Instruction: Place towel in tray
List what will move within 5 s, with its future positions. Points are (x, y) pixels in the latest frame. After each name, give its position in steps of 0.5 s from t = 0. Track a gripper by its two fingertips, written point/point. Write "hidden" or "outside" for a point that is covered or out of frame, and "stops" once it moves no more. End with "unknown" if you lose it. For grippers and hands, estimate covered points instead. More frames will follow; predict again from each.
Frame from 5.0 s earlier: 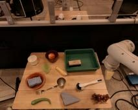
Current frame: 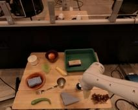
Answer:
gray folded towel: (69, 99) (69, 99) (69, 98) (69, 98) (68, 97) (68, 97) (68, 97) (68, 96) stops
robot's right gripper: (85, 97)/(78, 80) (79, 98)/(72, 82) (76, 100)/(70, 84) (75, 101)/(69, 85) (74, 102)/(68, 87) (73, 101)/(69, 90) (73, 101)/(69, 90) (72, 100)/(69, 91) (72, 99)/(70, 92) (72, 96)/(72, 95) (73, 96)/(72, 94)

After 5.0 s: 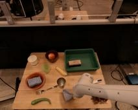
gray folded towel: (68, 95) (69, 92) (70, 88) (72, 85) (73, 81) (74, 78) (75, 74) (76, 71) (77, 67) (78, 63) (79, 60)
robot's right gripper: (73, 96)/(72, 94) (74, 94)/(74, 92) (76, 91)/(76, 90) (77, 88)/(77, 87) (78, 84)/(78, 83) (80, 80)/(80, 79) (82, 75)/(81, 74) (83, 71)/(82, 70) (83, 68)/(83, 67) (84, 64)/(84, 63) (83, 62)/(83, 61)

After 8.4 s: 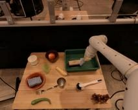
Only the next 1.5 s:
robot's right gripper: (84, 60)/(84, 59) (85, 60)/(85, 59) (85, 61)/(84, 59) (86, 64)/(83, 56)

